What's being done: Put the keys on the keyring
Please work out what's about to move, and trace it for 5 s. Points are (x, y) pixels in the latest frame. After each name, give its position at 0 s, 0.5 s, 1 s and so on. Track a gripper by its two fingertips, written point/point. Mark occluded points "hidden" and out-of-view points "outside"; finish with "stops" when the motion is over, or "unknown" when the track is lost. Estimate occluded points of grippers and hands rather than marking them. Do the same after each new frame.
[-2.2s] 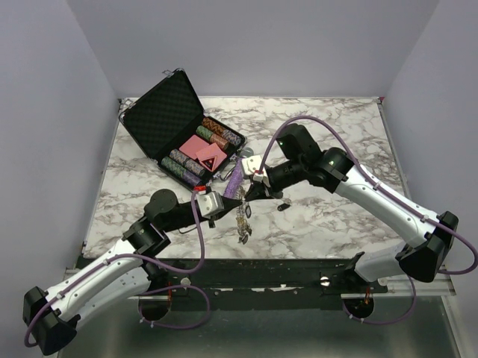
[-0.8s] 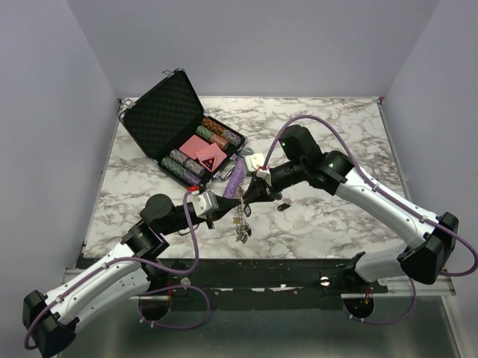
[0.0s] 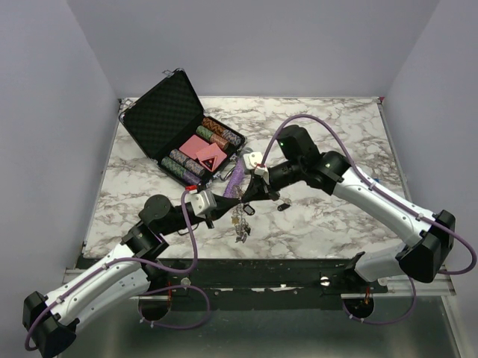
large metal keyring with keys: (241, 214) (250, 208) (252, 207) (254, 207) (252, 208) (253, 208) (253, 209) (253, 209) (252, 210) (248, 211) (242, 210)
robot's left gripper: (241, 200)/(241, 200) (238, 194)/(242, 205) (243, 190)/(248, 203) (247, 190)/(249, 194) (249, 190)/(250, 191) (250, 193)/(250, 193) (250, 192)/(250, 192) (250, 192)/(250, 193) (250, 193)/(250, 193) (245, 196)/(245, 196) (243, 191)/(243, 191)
robot's right gripper: (241, 200)/(241, 200) (249, 194)/(249, 194) (254, 193)/(254, 193) (253, 191)/(253, 191) (251, 192)/(251, 192) (252, 192)/(252, 192) (251, 193)/(251, 193) (251, 193)/(251, 193) (251, 194)/(251, 193) (250, 199)/(249, 197) (246, 197)/(246, 195)

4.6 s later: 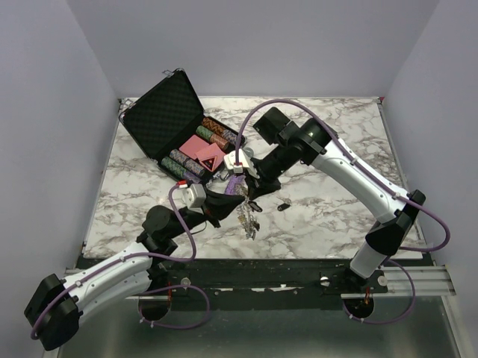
large metal keyring with keys: (247, 212) (241, 210) (241, 206) (240, 204) (239, 203) (240, 203) (242, 205) (245, 205) stops
robot's left gripper: (244, 196)/(244, 196) (242, 190)/(242, 190) (239, 186)/(239, 186) (237, 185)/(237, 185) (237, 186)/(237, 186) (237, 185)/(237, 185) (236, 185)/(237, 185) (233, 182)/(240, 192) (233, 178)/(244, 202) (239, 186)/(242, 193) (241, 186)/(244, 192)
robot's right gripper: (249, 199)/(249, 197) (246, 196)/(245, 194) (246, 190)/(244, 184) (244, 187)/(243, 182) (240, 185)/(239, 182) (239, 187)/(238, 184) (240, 186)/(240, 186) (245, 188)/(245, 188) (247, 191)/(247, 191) stops

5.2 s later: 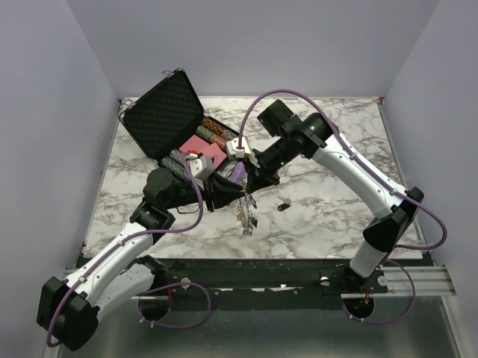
large metal keyring with keys: (246, 210) (246, 209) (246, 209) (243, 209) (236, 206) (234, 199) stops
robot's left gripper: (243, 187)/(244, 192) (245, 189)/(245, 190) (246, 190)/(246, 190) (240, 193)/(240, 193) (228, 181)/(228, 181) (230, 177)/(230, 177) (229, 176)/(229, 176) (229, 176)/(229, 176) stops
robot's right gripper: (247, 192)/(247, 192) (247, 192)/(247, 192) (247, 192)/(247, 192) (245, 195)/(243, 187) (241, 177)/(240, 170) (238, 174)/(237, 170) (237, 176)/(236, 171) (236, 177)/(235, 175) (235, 178)/(235, 175) (235, 177)/(235, 177) (235, 180)/(235, 180)

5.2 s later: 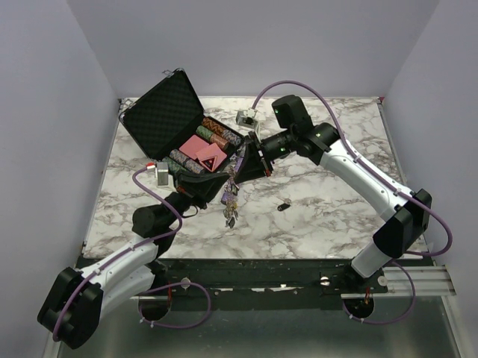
large metal keyring with keys: (231, 198) (232, 198) (233, 198) (235, 198) (230, 201) (239, 207) (255, 206) (263, 202) (259, 204) stops
robot's left gripper: (227, 172)/(227, 172) (227, 171)/(227, 171) (226, 171)/(226, 171) (227, 172)/(227, 172) (227, 172)/(227, 172) (215, 176)/(222, 192) (211, 184)/(225, 208) (222, 193)/(233, 217) (234, 192)/(245, 213) (248, 190)/(252, 198) (256, 189)/(259, 195)
robot's right gripper: (234, 181)/(234, 181) (233, 184)/(233, 183) (232, 184)/(232, 180) (231, 182)/(231, 180) (232, 181)/(232, 181) (238, 188)/(238, 188) (257, 196)/(257, 196) (265, 190)/(265, 190) (263, 192)/(263, 192) stops

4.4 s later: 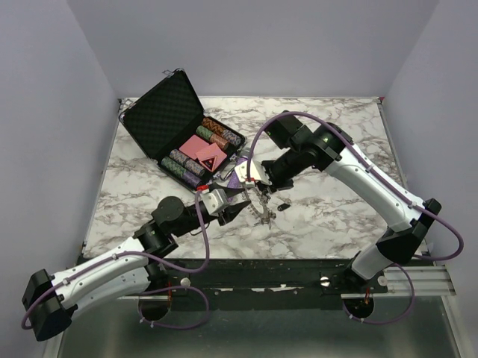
large metal keyring with keys: (258, 204) (259, 206) (259, 208) (259, 210) (257, 212) (251, 216) (247, 213) (244, 217) (245, 217) (244, 212) (243, 212)
robot's left gripper: (246, 190)/(251, 200) (255, 189)/(258, 195) (259, 191)/(261, 195) (262, 193)/(262, 193) (256, 195)/(256, 195) (247, 197)/(247, 197) stops
robot's right gripper: (263, 192)/(263, 192) (262, 193)/(262, 193) (261, 194)/(261, 194) (262, 194)/(262, 194) (263, 199)/(260, 192) (260, 197)/(258, 188) (252, 200)/(248, 192) (249, 197)/(248, 196) stops

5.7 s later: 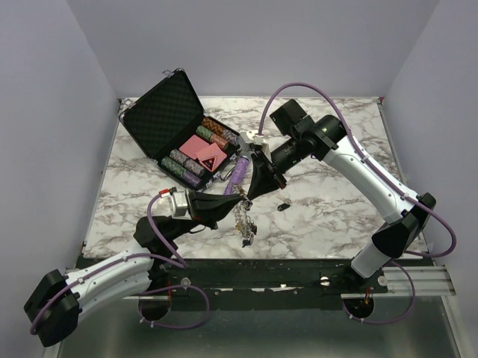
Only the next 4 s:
large metal keyring with keys: (243, 215) (242, 214) (240, 214) (238, 218) (240, 218) (237, 217) (235, 215) (235, 214) (234, 211)
robot's right gripper: (248, 198)/(248, 198) (248, 201)/(248, 201) (249, 201)/(246, 193) (252, 202)/(247, 193) (254, 204)/(248, 194) (255, 206)/(247, 193) (255, 206)/(246, 192) (253, 203)/(245, 188) (243, 196)/(240, 190)

